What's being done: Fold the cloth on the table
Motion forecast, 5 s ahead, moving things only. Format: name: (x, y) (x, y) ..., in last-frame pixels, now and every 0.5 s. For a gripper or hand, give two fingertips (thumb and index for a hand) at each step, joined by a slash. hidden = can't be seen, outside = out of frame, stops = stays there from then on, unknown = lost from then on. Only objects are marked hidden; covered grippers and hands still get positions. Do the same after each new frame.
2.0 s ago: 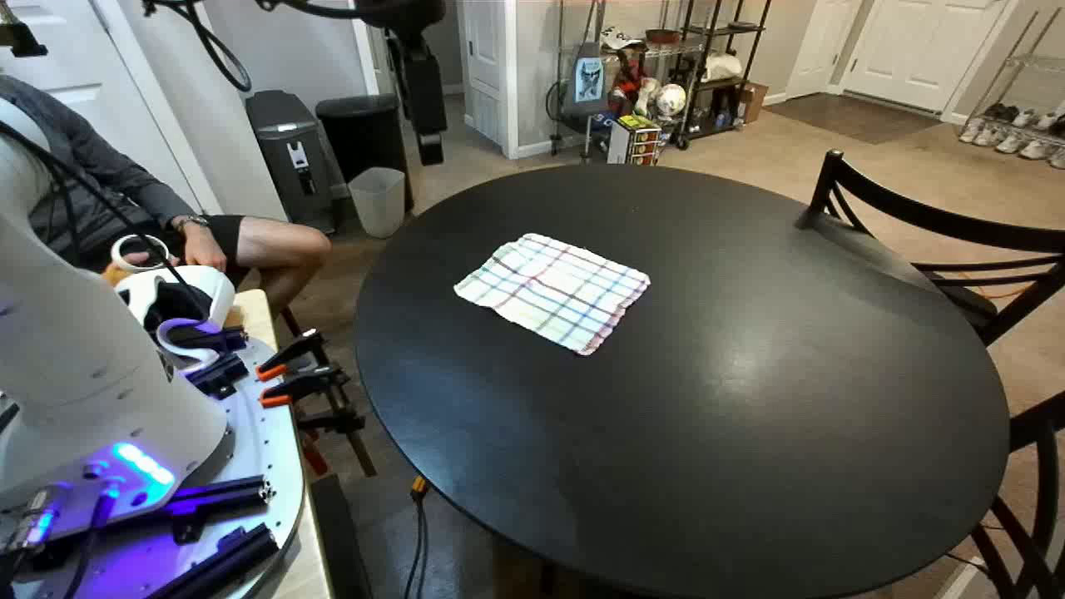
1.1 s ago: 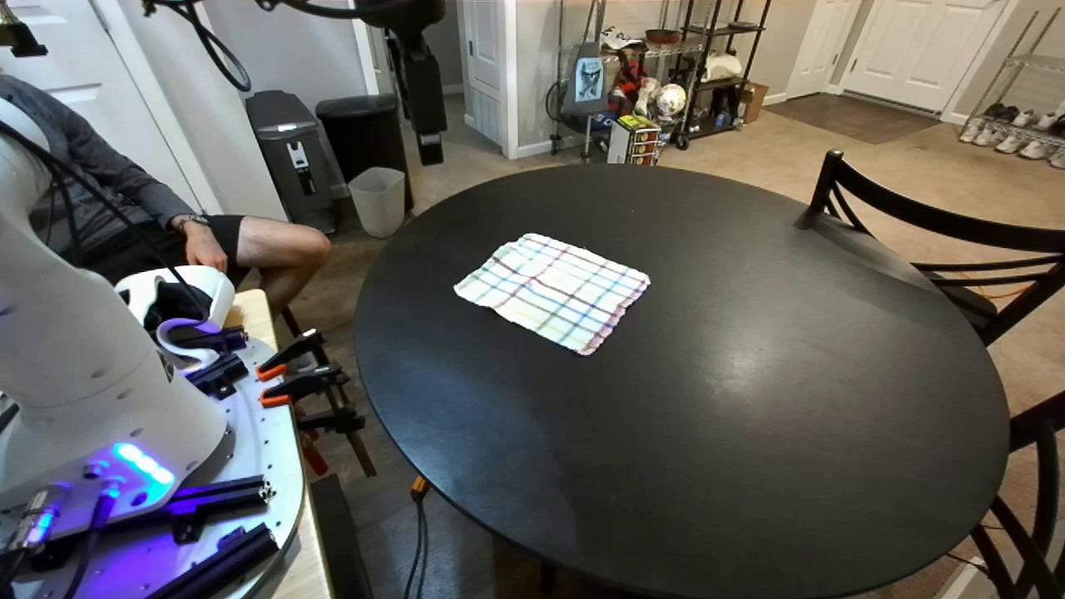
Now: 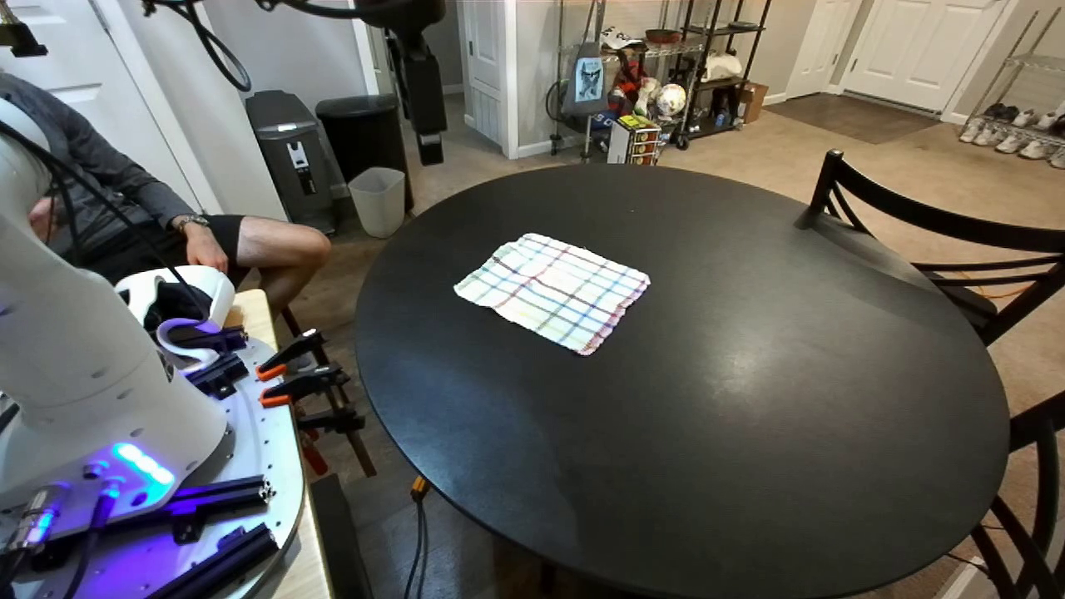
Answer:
hand on the left: (48, 201)/(53, 221) (147, 228)/(177, 235) (153, 233)/(181, 243) (137, 219)/(166, 225) (122, 204)/(151, 208) (131, 215)/(158, 222) (130, 259)/(152, 272) (83, 266)/(106, 278) outside outside outside
hand on the right: (190, 265)/(210, 273) (190, 265)/(210, 273) (190, 265)/(210, 273) (204, 245)/(229, 251) (218, 226)/(248, 229) (228, 213)/(261, 215) outside outside outside outside outside

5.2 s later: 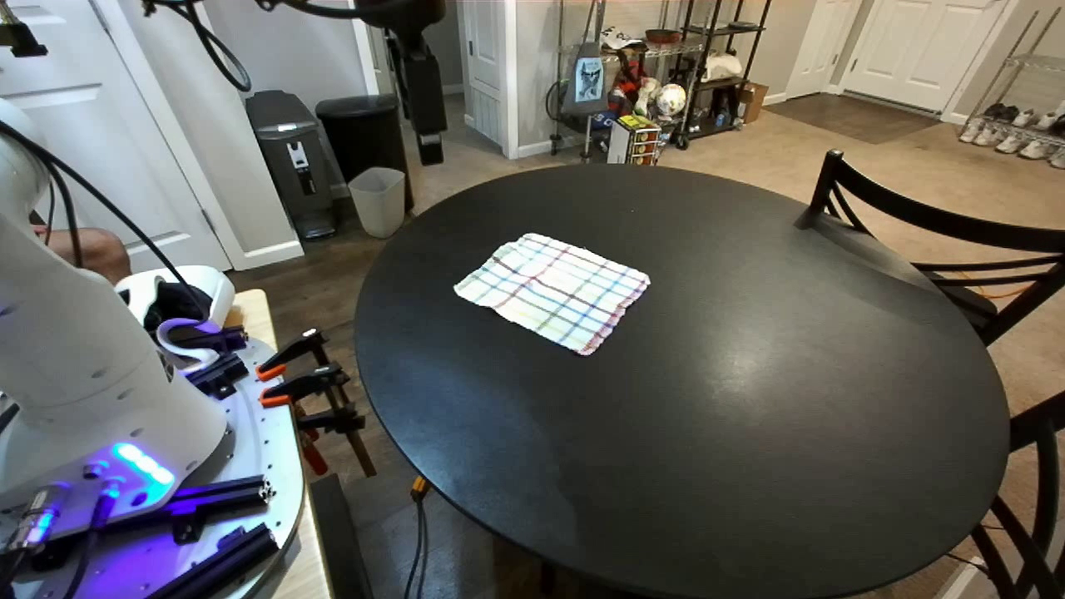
gripper: (432, 162)/(417, 121) (432, 162)/(417, 121) (432, 162)/(417, 121) (432, 162)/(417, 121) (432, 162)/(417, 121) (432, 162)/(417, 121) (432, 162)/(417, 121) (435, 161)/(419, 121) (476, 158)/(452, 134) (505, 171)/(479, 156) (529, 175)/(502, 162)

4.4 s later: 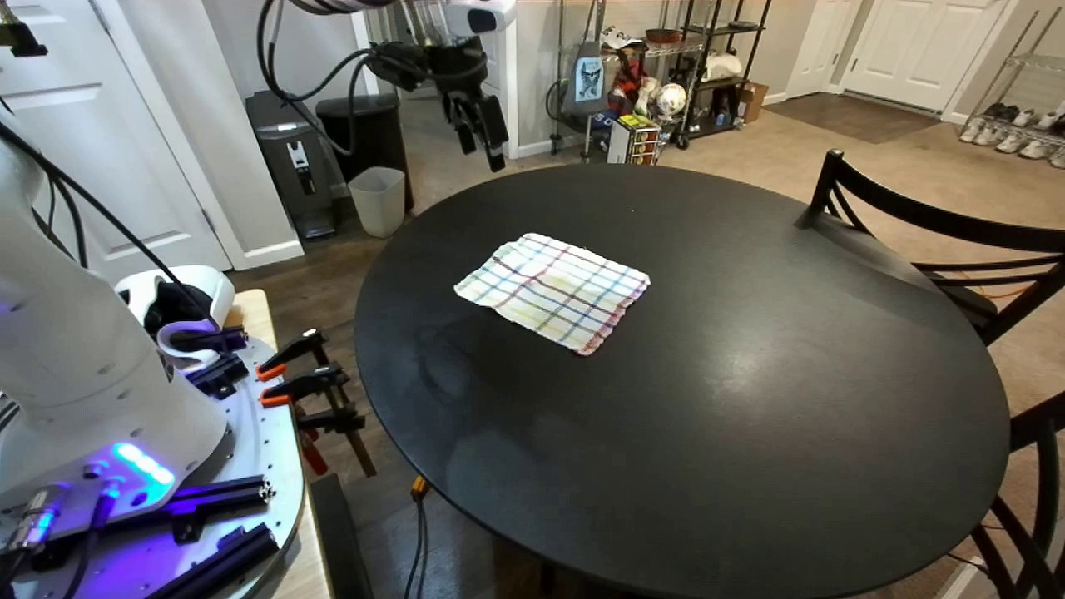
gripper: (497, 169)/(471, 153) (529, 176)/(503, 163) (529, 174)/(502, 161) (529, 174)/(502, 161) (529, 174)/(502, 161) (523, 177)/(495, 169) (527, 202)/(499, 198) (538, 230)/(511, 226) (539, 243)/(509, 241) (538, 238)/(506, 237) (526, 243)/(493, 242)

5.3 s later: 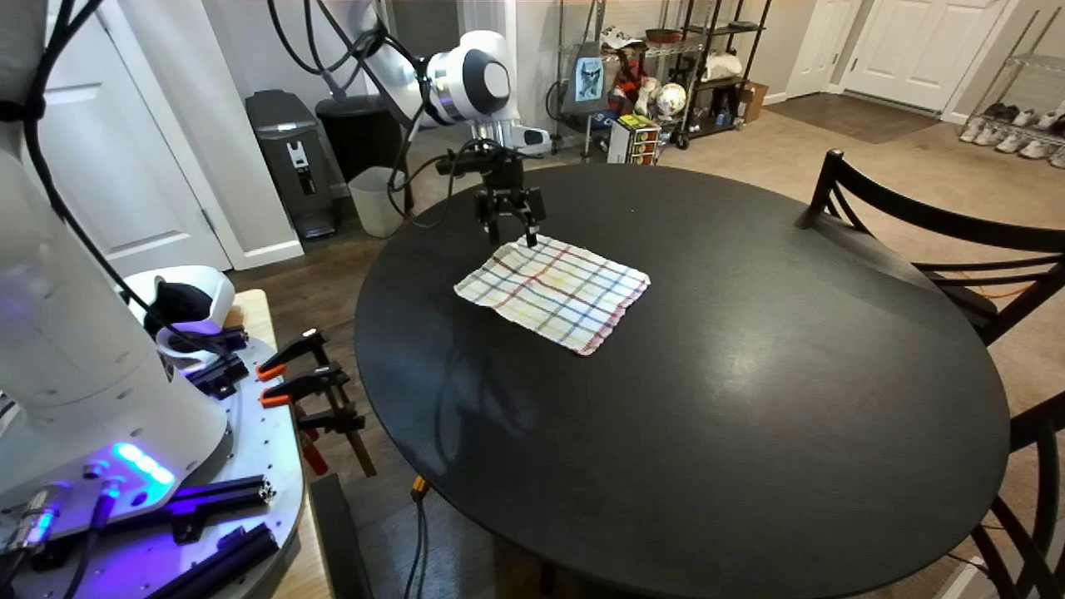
gripper: (531, 246)/(498, 245) (543, 251)/(510, 249) (533, 248)/(501, 243) (531, 246)/(500, 241) (547, 255)/(514, 252) (541, 253)/(508, 248) (532, 254)/(499, 249) (530, 260)/(497, 257) (541, 258)/(505, 258) (537, 263)/(511, 262) (528, 267)/(520, 267)

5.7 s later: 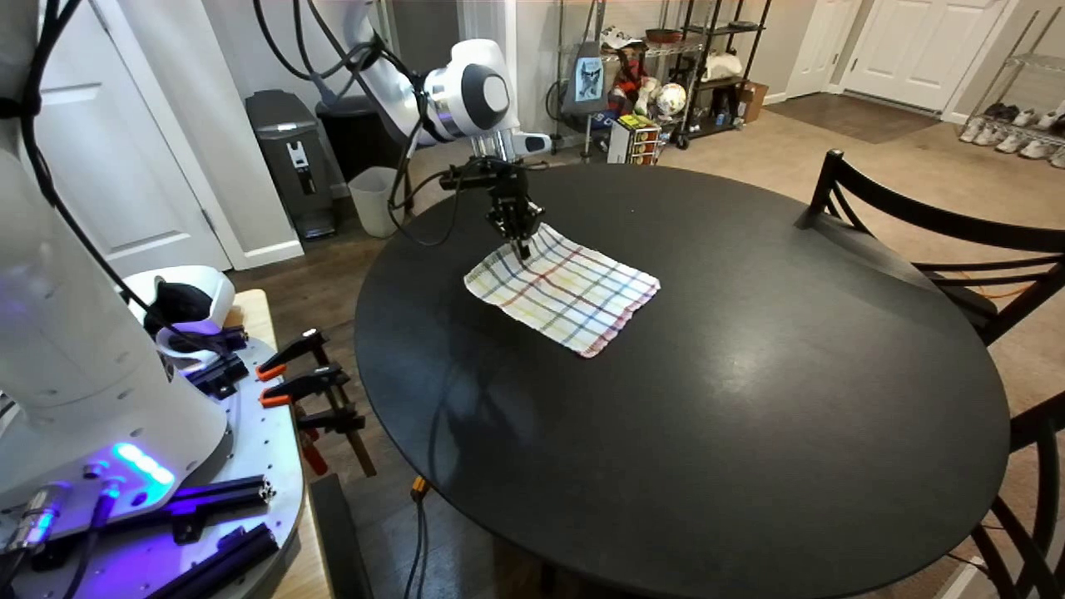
plaid cloth: (561, 288) (561, 282) (561, 276) (565, 273) (568, 273) (574, 275) (577, 276) (579, 278) stops
gripper: (525, 258)/(525, 258) (520, 250)/(519, 249) (537, 236)/(536, 236) (552, 230)/(551, 230) (554, 229)/(554, 229) (572, 239)/(572, 239) (578, 243)/(578, 242) (581, 244)/(581, 244) (586, 246)/(585, 245) (586, 245)/(586, 245) (597, 250)/(596, 250)

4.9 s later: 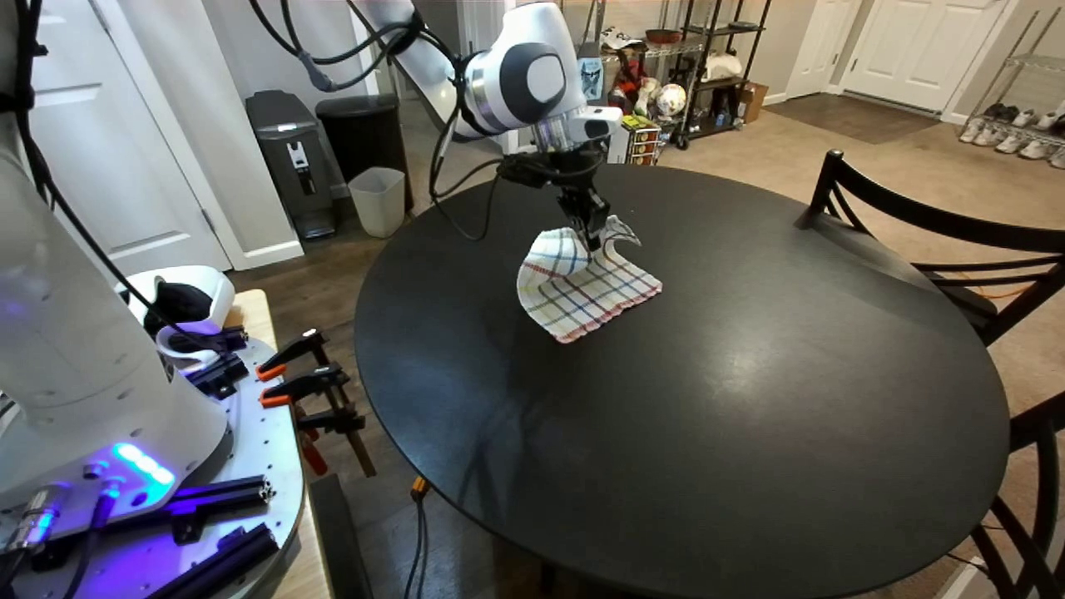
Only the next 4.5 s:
gripper: (595, 249)/(594, 248) (589, 260)/(589, 259) (583, 262)/(577, 261) (597, 257)/(578, 256) (587, 250)/(564, 245) (564, 249)/(545, 234) (566, 250)/(546, 235) (552, 253)/(542, 246) (545, 253)/(544, 252) (549, 254)/(549, 254)

